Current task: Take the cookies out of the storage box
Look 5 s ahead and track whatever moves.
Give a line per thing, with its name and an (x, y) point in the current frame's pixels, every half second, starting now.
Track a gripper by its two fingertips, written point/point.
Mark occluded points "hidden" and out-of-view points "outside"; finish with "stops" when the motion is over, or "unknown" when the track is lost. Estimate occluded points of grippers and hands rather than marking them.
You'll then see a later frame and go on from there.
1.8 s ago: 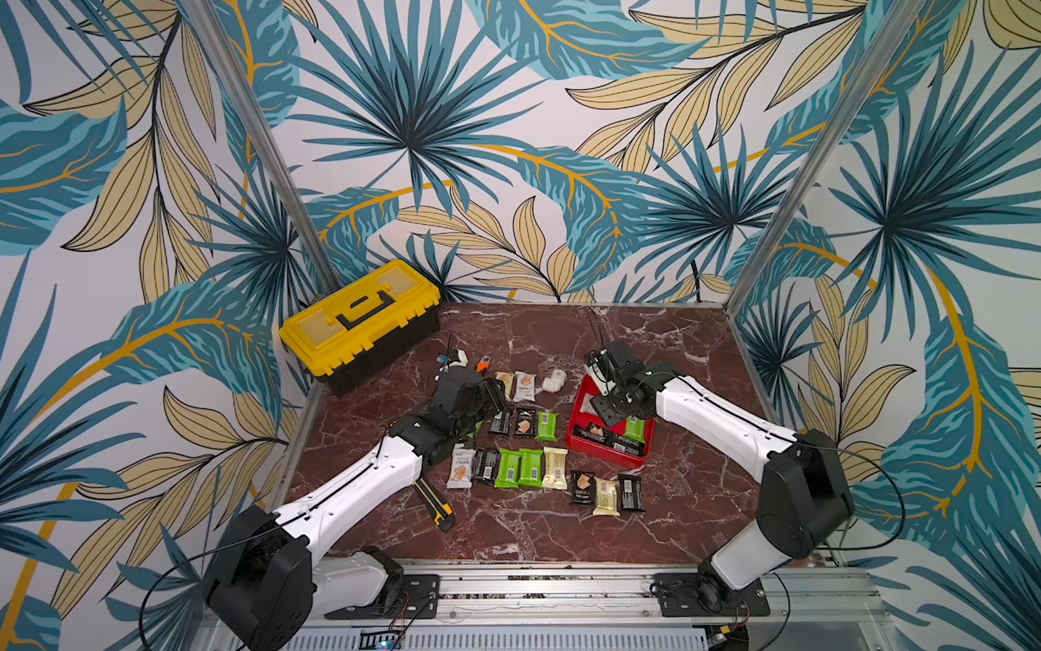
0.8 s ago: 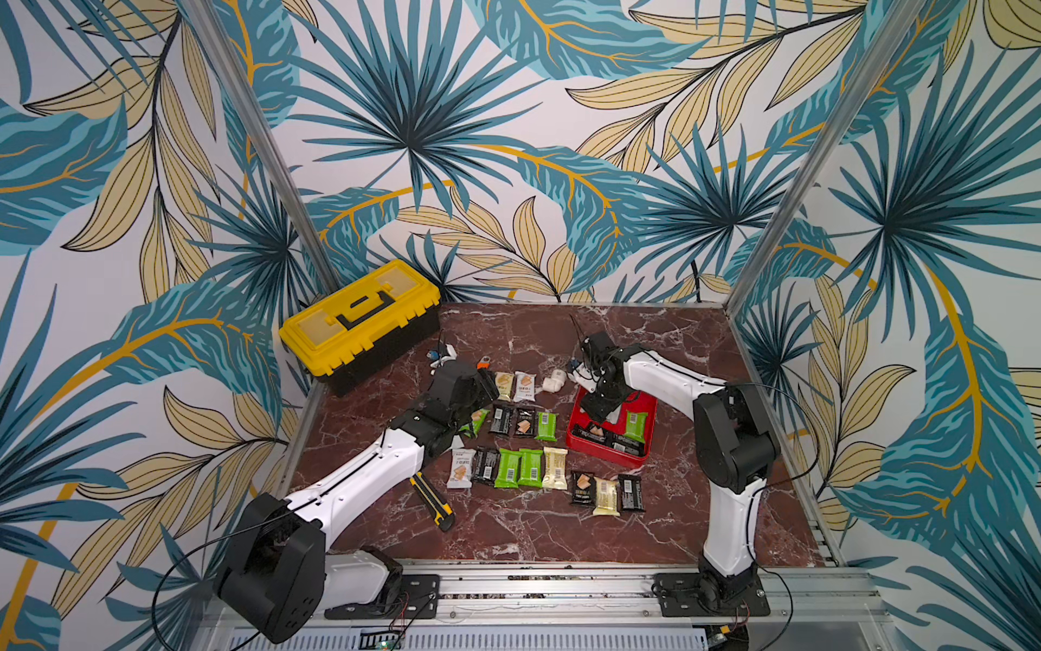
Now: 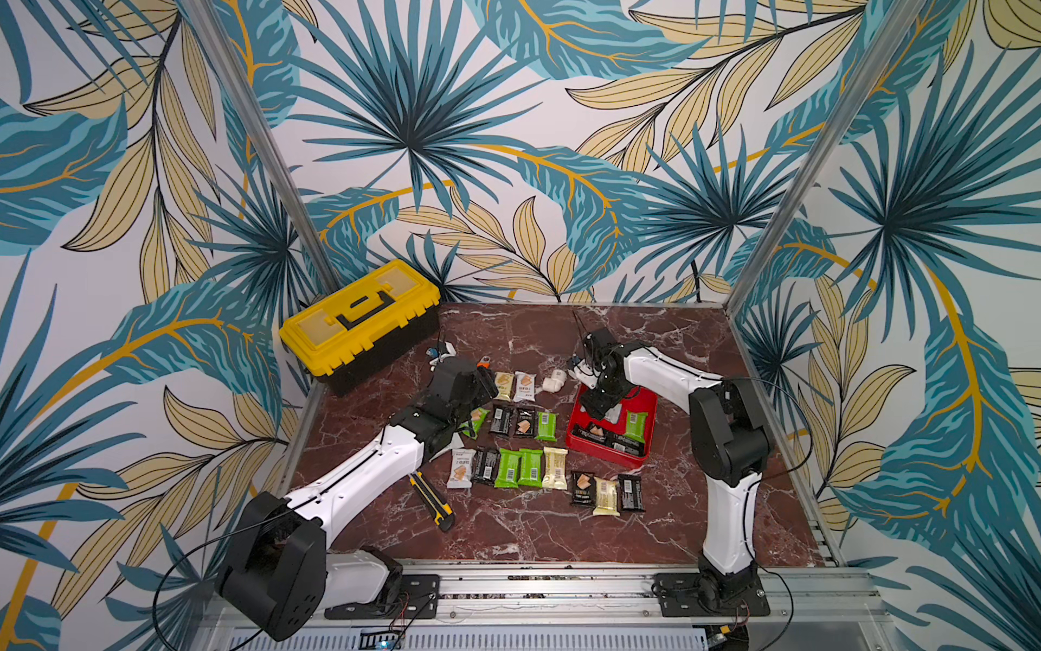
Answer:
white cookie packet: (610, 415) (610, 415) (610, 415) (617, 414) hidden (561, 511) (554, 516) stops
robot's left gripper: (467, 386)/(490, 373) (466, 388)/(489, 375) (467, 385)/(490, 372) (465, 384)/(488, 371) (461, 380)/(483, 366) (444, 392)/(467, 377) (438, 399)/(461, 384) (444, 398)/(468, 384) (522, 392)/(549, 395) (600, 411)/(624, 422) (607, 422)/(631, 431)
robot's right gripper: (589, 415)/(606, 398) (589, 416)/(603, 402) (591, 413)/(602, 403) (601, 406)/(613, 396) (582, 439)/(593, 425) (548, 505)/(559, 488) (541, 521)/(553, 503) (537, 495)/(555, 474) (610, 415)/(638, 417) (663, 418)/(692, 429) (682, 426)/(712, 439)

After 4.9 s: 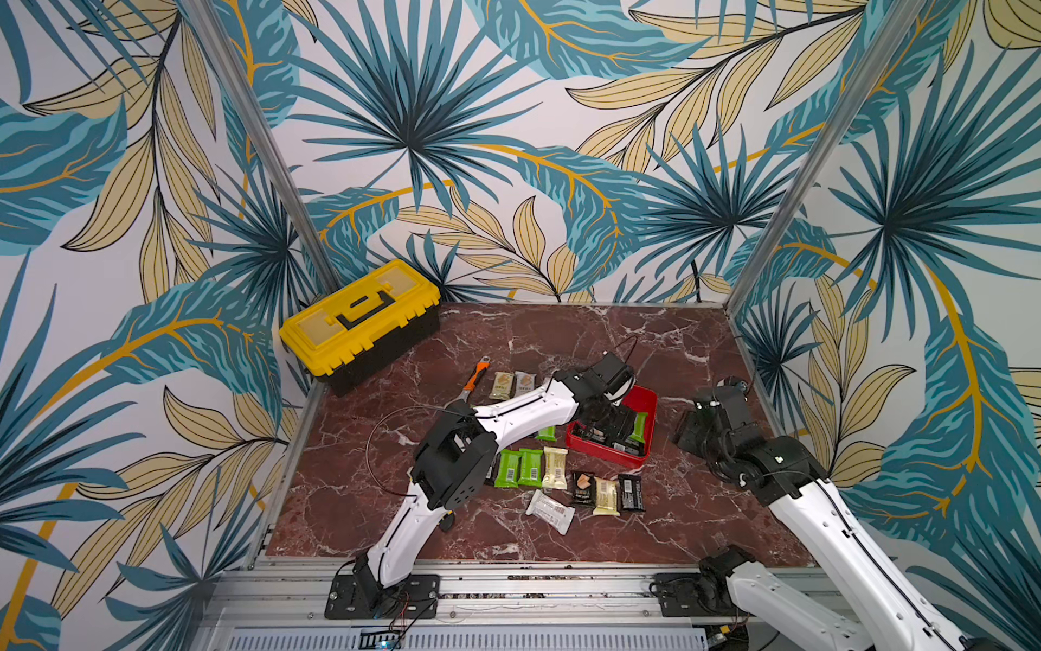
green cookie packet: (634, 426) hidden hidden hidden hidden hidden hidden hidden hidden hidden (501, 526)
robot's left gripper: (608, 422)/(632, 432) (614, 415)/(639, 423) (619, 422)/(644, 431) (622, 421)/(647, 431) (615, 415)/(634, 425) (617, 414)/(633, 422) (621, 410)/(637, 417) (612, 382)/(629, 387) (543, 422)/(561, 427) (490, 491)/(508, 497) (494, 511)/(513, 519)

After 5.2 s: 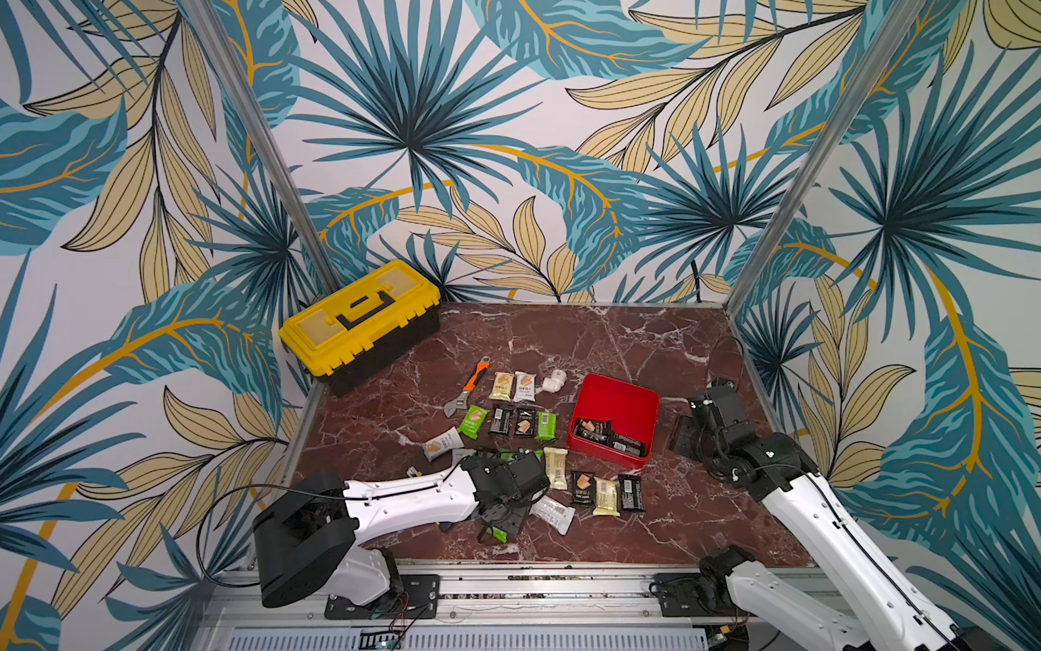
black cookie packet: (603, 433) (603, 433) (603, 433) (603, 433) (602, 433) (599, 430) (601, 425) (604, 417) (607, 410) (619, 411) (658, 427)
robot's left gripper: (493, 510)/(518, 521) (486, 452)/(517, 459) (454, 411)/(481, 398) (447, 408)/(471, 391) (443, 407)/(466, 389) (444, 408)/(466, 390) (444, 408)/(465, 390) (444, 408)/(465, 391) (447, 409)/(467, 393) (454, 411)/(474, 396) (483, 399)/(504, 390)
robot's right gripper: (674, 430)/(703, 440) (638, 425)/(664, 424) (607, 429)/(626, 415) (590, 431)/(604, 417) (584, 435)/(593, 426) (584, 434)/(586, 432) (588, 431)/(588, 430) (600, 414)/(601, 413) (610, 403)/(611, 403) (622, 405)/(623, 405) (675, 424)/(676, 425)

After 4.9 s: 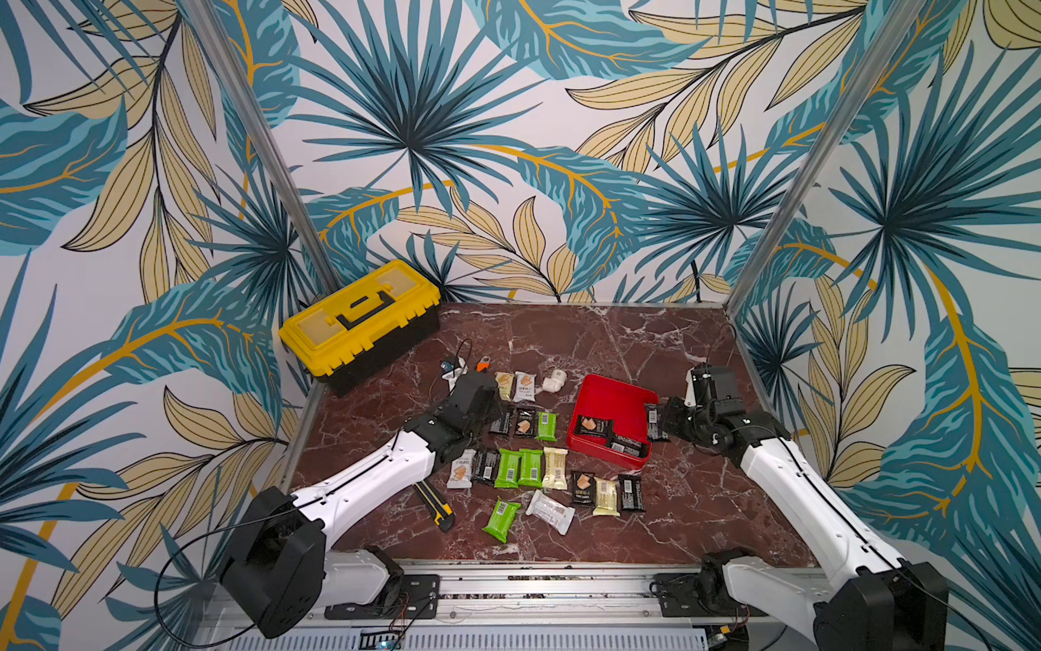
black cookie packet: (656, 422) (668, 447) (676, 462) stops
black packet with cookie picture: (594, 426) (594, 426) (594, 426) (594, 426) (594, 426) (594, 426) (594, 424) (594, 422) (600, 414) (631, 404) (672, 416)
robot's left gripper: (475, 403)/(496, 392) (526, 401)/(549, 399) (559, 410)/(582, 414) (547, 397)/(568, 396) (514, 379)/(535, 371) (505, 375)/(525, 366) (503, 374)/(523, 365) (502, 374)/(522, 364) (501, 373)/(522, 365) (502, 373)/(523, 365) (546, 378)/(570, 380)
robot's right gripper: (664, 417)/(664, 417) (685, 451)/(686, 451) (680, 451)/(690, 459) (644, 397)/(662, 398) (601, 427)/(613, 411) (595, 437)/(603, 417) (593, 436)/(600, 417) (591, 428)/(596, 415) (592, 420)/(599, 407) (618, 402)/(632, 395) (673, 417)/(690, 424)

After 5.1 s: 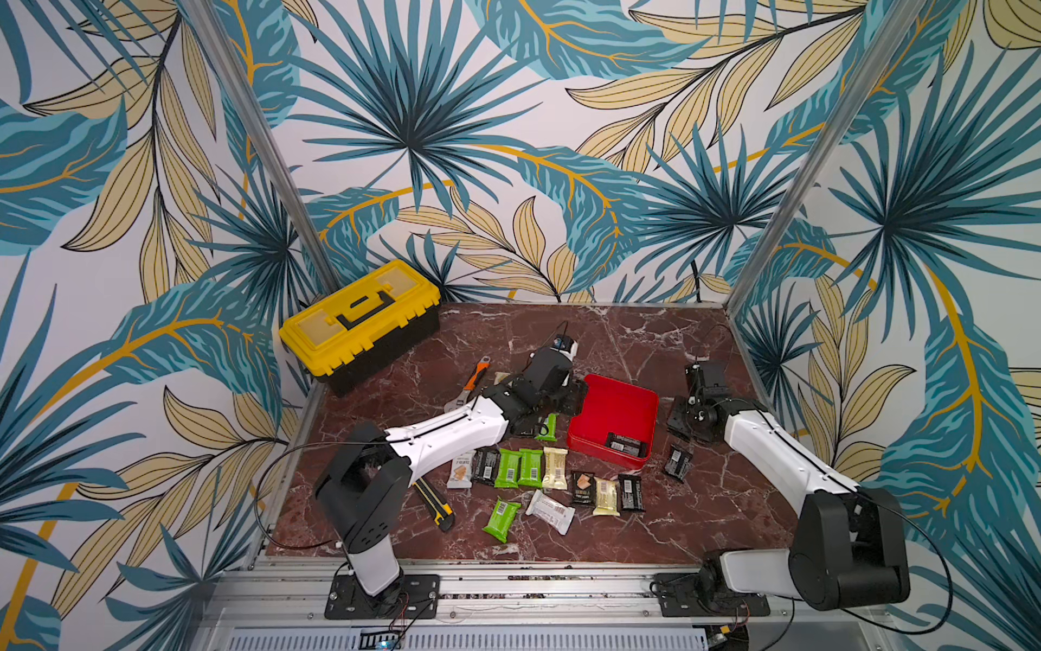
robot's left gripper: (562, 382)/(586, 388) (608, 400)/(622, 422) (627, 412)/(631, 437) (636, 424)/(630, 453) (630, 433)/(622, 462) (635, 420)/(627, 449) (634, 419)/(626, 450) (639, 440)/(628, 471) (638, 417)/(630, 448) (635, 434)/(626, 464) (634, 427)/(629, 457)
robot's right gripper: (675, 418)/(691, 425) (670, 420)/(685, 427) (667, 416)/(688, 426) (672, 410)/(696, 422) (680, 407)/(705, 419) (683, 408)/(708, 421) (684, 411)/(710, 424) stops

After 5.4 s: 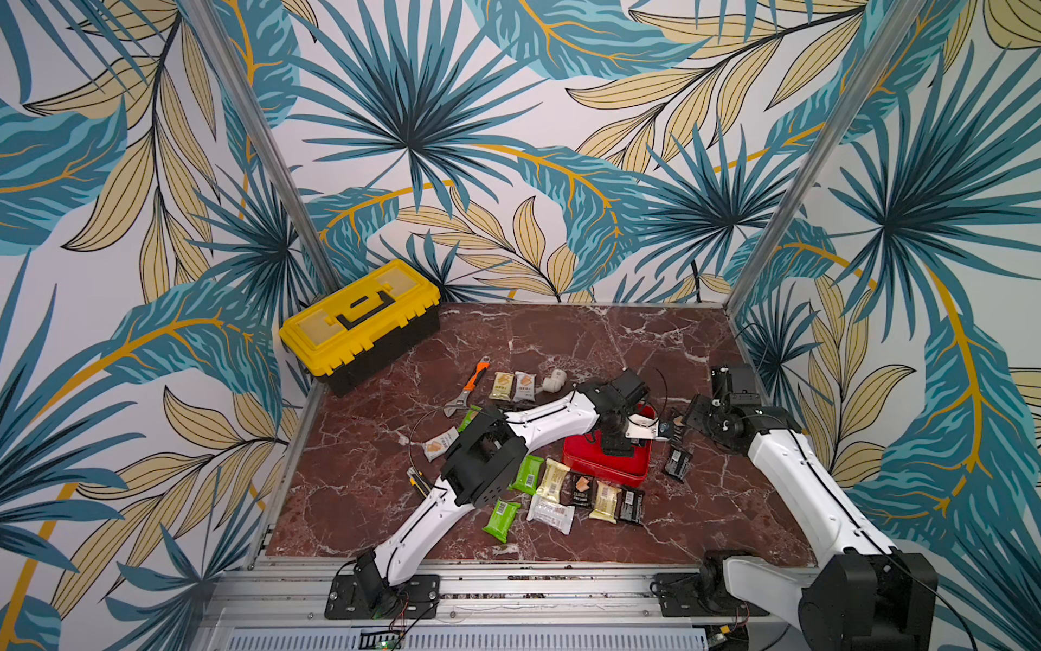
black cookie packet: (621, 448) (620, 447) (620, 444) (620, 432) (602, 422) (515, 418) (428, 413) (428, 418) stops
robot's left gripper: (631, 425)/(629, 453) (624, 434)/(624, 457) (623, 438)/(623, 454) (624, 439)/(624, 453) (612, 409)/(617, 424) (498, 397)/(511, 403) (424, 410)/(438, 409) (421, 424)/(437, 424) (408, 412)/(439, 409) (355, 418)/(397, 401) (352, 408)/(393, 394)
robot's right gripper: (690, 414)/(716, 428) (691, 413)/(717, 427) (691, 413)/(718, 427) (693, 413)/(719, 427) (694, 413)/(721, 427) (691, 413)/(718, 427) (691, 411)/(718, 425) (691, 413)/(718, 427) (692, 413)/(718, 427) (688, 415)/(716, 426) (681, 399)/(710, 408)

